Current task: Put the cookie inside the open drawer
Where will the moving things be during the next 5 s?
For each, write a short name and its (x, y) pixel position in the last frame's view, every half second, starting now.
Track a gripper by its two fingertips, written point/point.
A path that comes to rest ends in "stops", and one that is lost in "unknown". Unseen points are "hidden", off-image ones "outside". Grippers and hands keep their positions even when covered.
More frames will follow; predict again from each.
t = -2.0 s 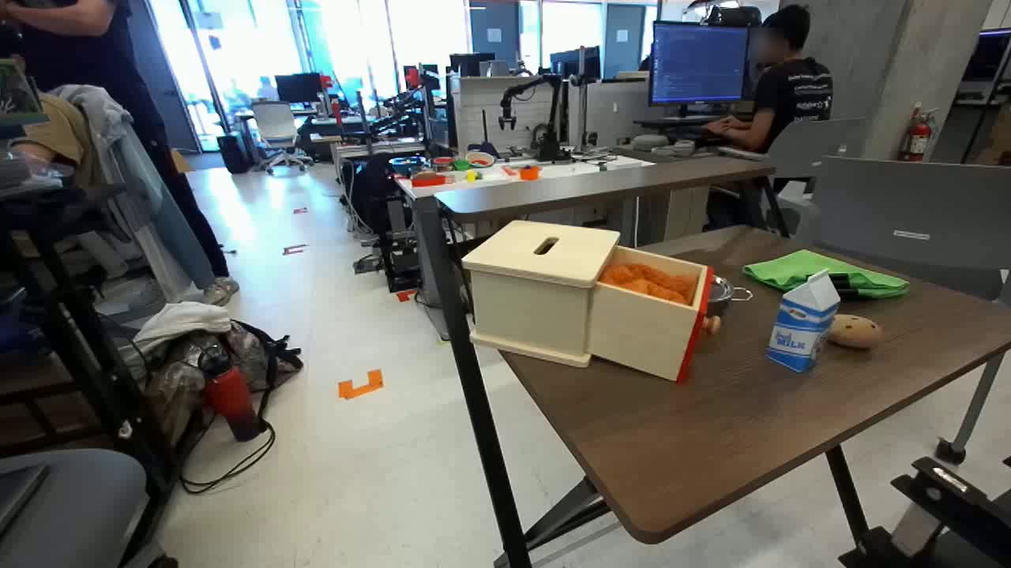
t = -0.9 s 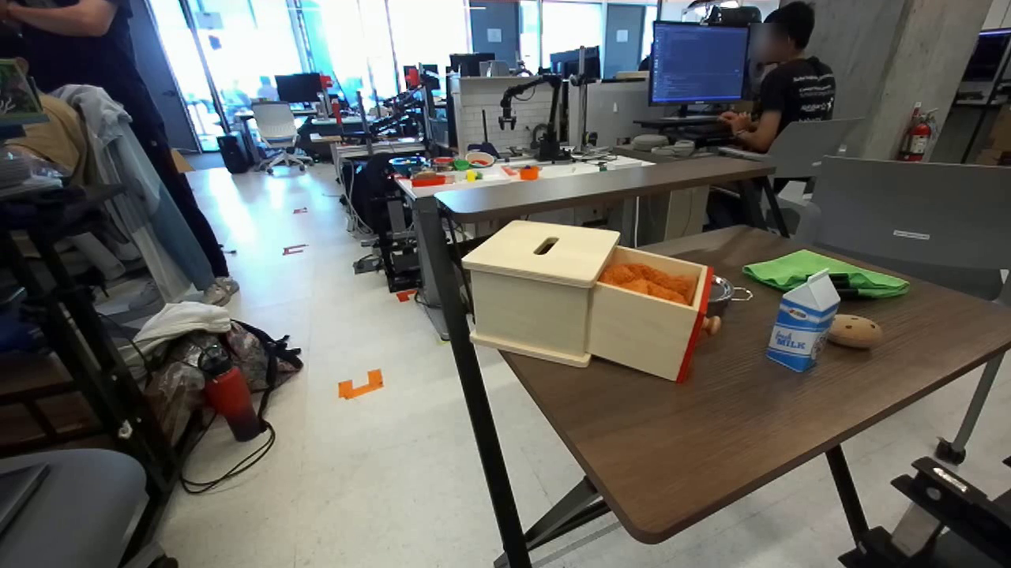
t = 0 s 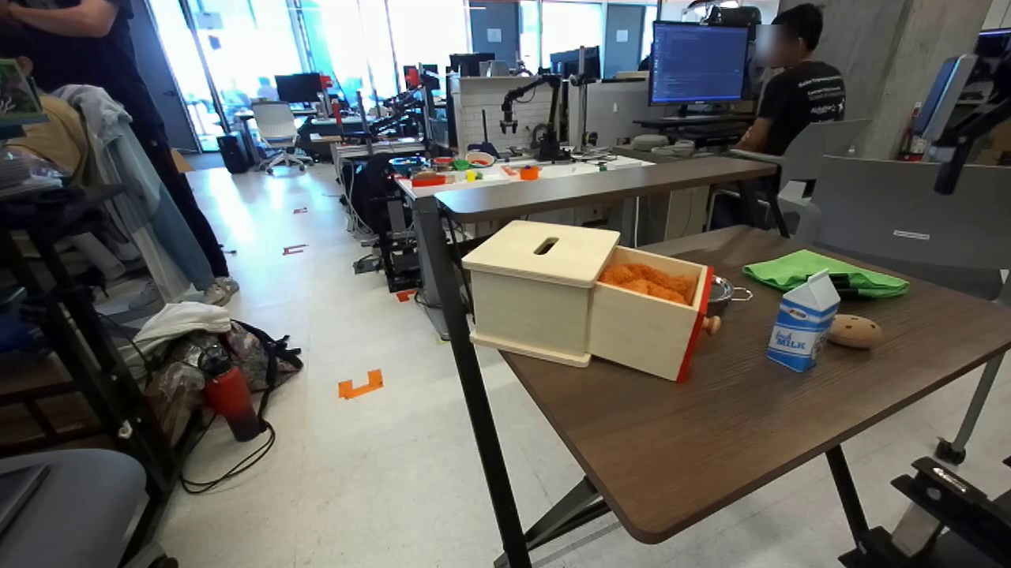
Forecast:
brown toy cookie: (853, 331) (853, 331) (853, 331) (853, 331) (855, 332) (862, 327) (840, 268) (788, 214) (727, 206) (686, 232) (668, 257)
black robot gripper: (942, 192)/(1009, 226) (841, 225)/(945, 261) (826, 260)/(907, 300) (810, 302)/(913, 352) (808, 308)/(900, 353) (838, 316)/(881, 341) (825, 258)/(855, 278) (779, 204)/(803, 224) (718, 198)/(738, 219) (678, 224)/(696, 245) (653, 248)/(686, 268)

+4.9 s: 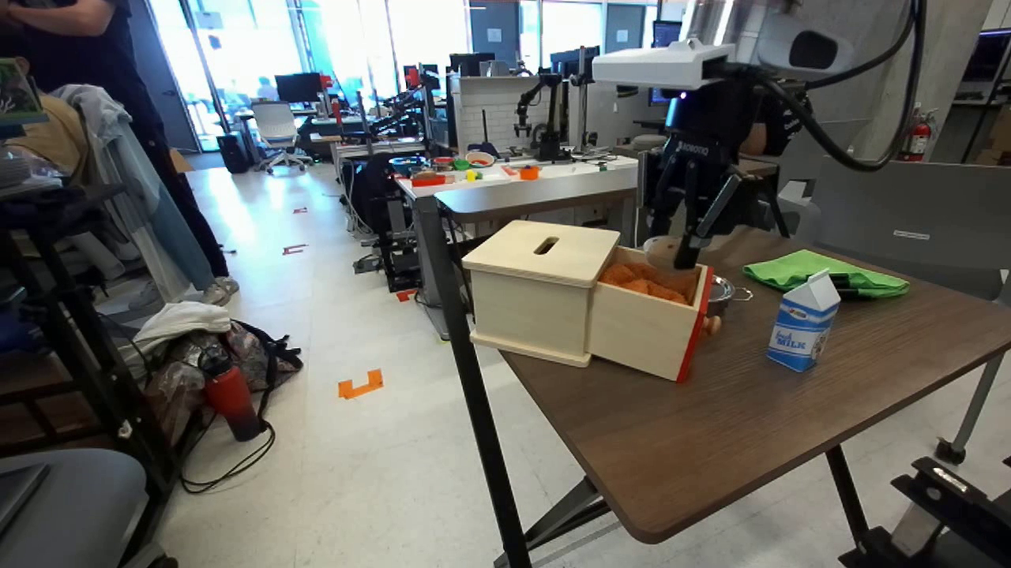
brown toy cookie: (668, 252) (667, 283) stops
black robot gripper: (656, 248)/(684, 268) (636, 246)/(697, 270) (724, 228)/(784, 258) (819, 209)/(877, 245) (902, 192)/(957, 234) (897, 194)/(952, 236) (866, 187)/(913, 227) (886, 199)/(923, 234) (996, 211)/(1000, 253) outside outside

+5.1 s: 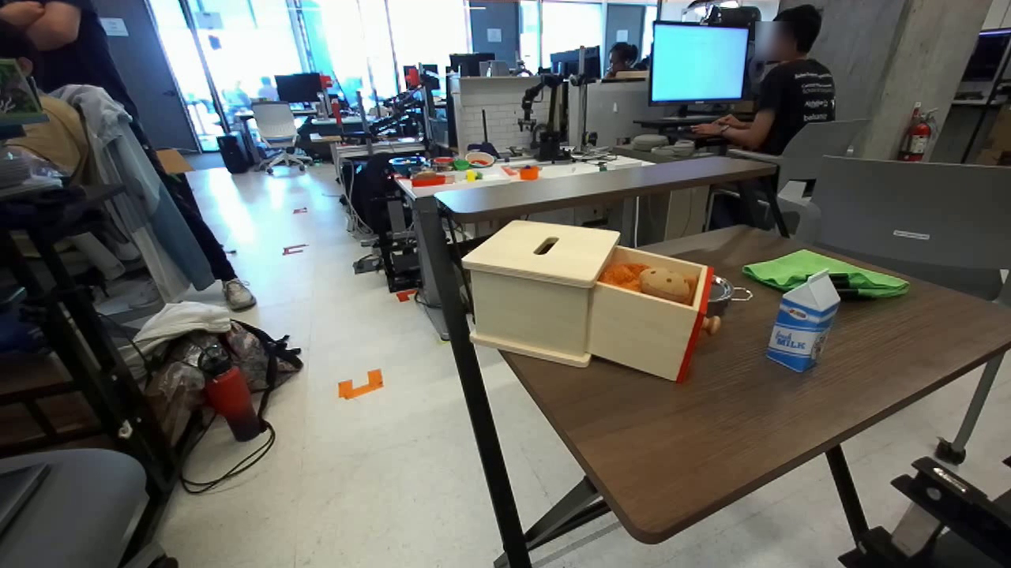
brown toy cookie: (667, 286) (667, 286) (667, 286) (667, 286) (667, 286) (660, 284) (649, 280) (630, 276) (599, 269) hidden hidden
wooden drawer with red front: (649, 312) (649, 312) (649, 312) (649, 312) (649, 312) (643, 311) (633, 307) (614, 304) (583, 296) (562, 291) (554, 290)
black robot gripper: outside outside (858, 300)/(905, 344) (801, 309)/(841, 350) (768, 329)/(800, 375) (733, 333)/(754, 379) (708, 321)/(725, 366) (683, 315)/(696, 359) (643, 313)/(650, 357) (619, 316)/(622, 360) (622, 314)/(626, 358)

